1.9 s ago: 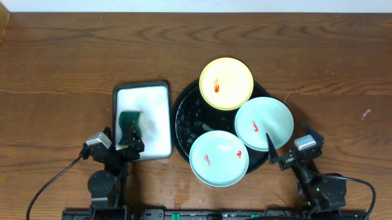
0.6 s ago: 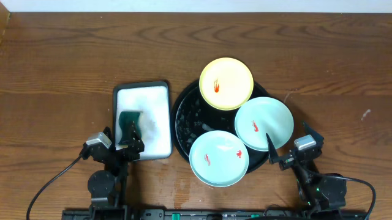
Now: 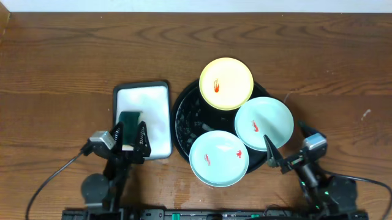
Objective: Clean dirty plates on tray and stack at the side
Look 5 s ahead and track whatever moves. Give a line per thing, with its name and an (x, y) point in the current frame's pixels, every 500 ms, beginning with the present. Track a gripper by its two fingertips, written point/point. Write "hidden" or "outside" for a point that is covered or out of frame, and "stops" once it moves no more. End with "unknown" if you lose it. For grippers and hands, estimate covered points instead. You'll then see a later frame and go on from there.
mint plate with two red stains: (219, 158) (219, 158) (219, 158) (219, 158) (219, 158) (218, 157) (213, 149) (211, 144) stops
robot's left gripper: (121, 123)/(142, 122) (118, 125)/(142, 117) (125, 142)/(147, 131) (115, 141)/(136, 132) stops
robot's right gripper: (265, 135)/(296, 121) (264, 113)/(294, 104) (258, 115)/(280, 112) (265, 129)/(281, 129) (246, 163)/(260, 162) (244, 162)/(245, 162) (239, 133)/(239, 133) (234, 125)/(235, 124) (232, 141)/(240, 137) (232, 148)/(237, 148) (235, 131)/(235, 131)

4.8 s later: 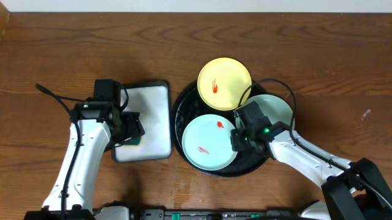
yellow plate: (224, 84) (224, 84) (224, 84) (224, 84) (224, 84) (224, 84) (227, 84) (233, 84) stops
green and yellow sponge: (130, 128) (132, 129) (134, 130) (140, 125) (166, 124) (201, 136) (209, 137) (211, 130) (219, 132) (212, 130) (203, 128)
robot's left gripper: (114, 142)/(137, 132) (111, 139)/(133, 129) (132, 132)/(136, 131) (131, 134)/(133, 134) (167, 123)/(169, 123) (204, 141)/(206, 140) (199, 142)/(200, 142) (210, 131)/(212, 131) (220, 134)/(222, 134) (223, 146)/(225, 146) (198, 132)/(200, 132)

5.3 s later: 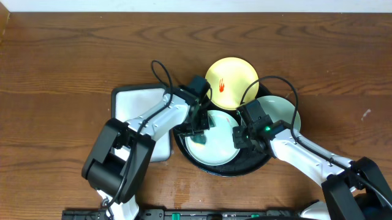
mint plate with two red stains: (213, 137) (213, 137) (213, 137) (213, 137) (213, 138) (212, 137) (211, 134) (210, 132) (195, 116) (176, 97) (144, 102)
green and yellow sponge: (202, 130) (216, 129) (224, 135) (218, 135) (202, 131) (184, 138) (162, 138) (140, 139) (133, 139) (129, 139) (127, 138)
robot's left gripper: (199, 132)/(200, 132) (216, 130)/(218, 130) (225, 138)/(227, 138) (220, 140)/(222, 140) (198, 132)/(200, 131) (200, 140)/(202, 139) (179, 122)/(180, 121) (123, 134)/(134, 128) (122, 132)/(142, 121) (112, 136)/(135, 125) (110, 143)/(132, 132)
robot's right gripper: (240, 136)/(240, 136) (240, 136)/(240, 136) (240, 136)/(240, 136) (240, 136)/(240, 136) (240, 136)/(240, 136) (239, 137)/(239, 137) (240, 138)/(240, 138) (239, 128)/(239, 128) (235, 119)/(235, 119) (203, 87)/(203, 87) (168, 86)/(168, 86)

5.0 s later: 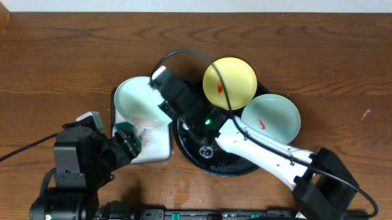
mint plate with two red stains: (144, 102) (144, 90) (142, 92) (141, 93) (138, 97) (138, 97) (138, 96) (138, 96) (148, 98) (166, 100) (244, 78)
robot's right gripper: (168, 86)/(168, 86) (169, 74)/(169, 74) (166, 75)/(166, 75) (162, 75)/(162, 75) (156, 79)/(156, 79) (156, 79)/(156, 79) (156, 79)/(156, 79) (157, 74)/(157, 74) (153, 79)/(153, 79) (184, 88)/(184, 88) (279, 74)/(279, 74)

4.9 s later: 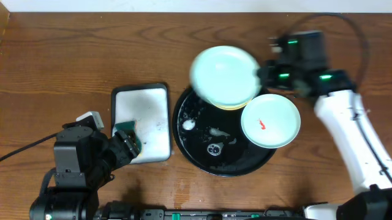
mint plate with two red stains: (225, 76) (318, 88) (334, 103) (340, 111) stops
mint plate with one red stain: (271, 121) (271, 121) (271, 121) (270, 121) (267, 119) (243, 125) (227, 134) (224, 136) stops
yellow plate: (230, 84) (230, 84) (230, 84) (228, 83) (222, 82) stops
robot's left gripper: (110, 143)/(133, 132) (110, 143)/(133, 132) (110, 143)/(133, 132) (111, 143)/(133, 132) (111, 143)/(133, 132) (111, 143)/(133, 132) (111, 142)/(134, 132) (120, 142)/(142, 133) (119, 143)/(139, 135) (120, 141)/(136, 134) (130, 137)/(133, 137)
robot's right gripper: (257, 73)/(257, 73) (351, 101)/(351, 101) (359, 123)/(366, 133) (304, 104)/(319, 113) (293, 121)/(293, 121) (272, 128)/(272, 128) (246, 131)/(254, 131) (246, 126)/(254, 125) (249, 133)/(249, 133) stops

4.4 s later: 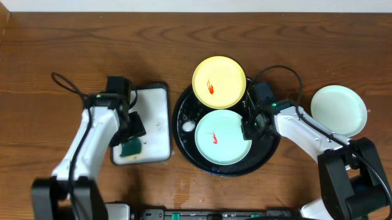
green and yellow sponge: (129, 141) (133, 135) (137, 130) (140, 124) (140, 123) (140, 126) (160, 119) (206, 126) (212, 138) (217, 135) (225, 131)
robot's left gripper: (120, 140)/(137, 134) (128, 138)/(135, 136) (134, 136)/(136, 135) (133, 126)/(141, 123) (131, 121)/(146, 116) (140, 125)/(142, 124) (155, 114)/(157, 114) (210, 124)/(212, 123) (217, 140)/(219, 139) (198, 131)/(200, 131) (226, 129)/(228, 129)

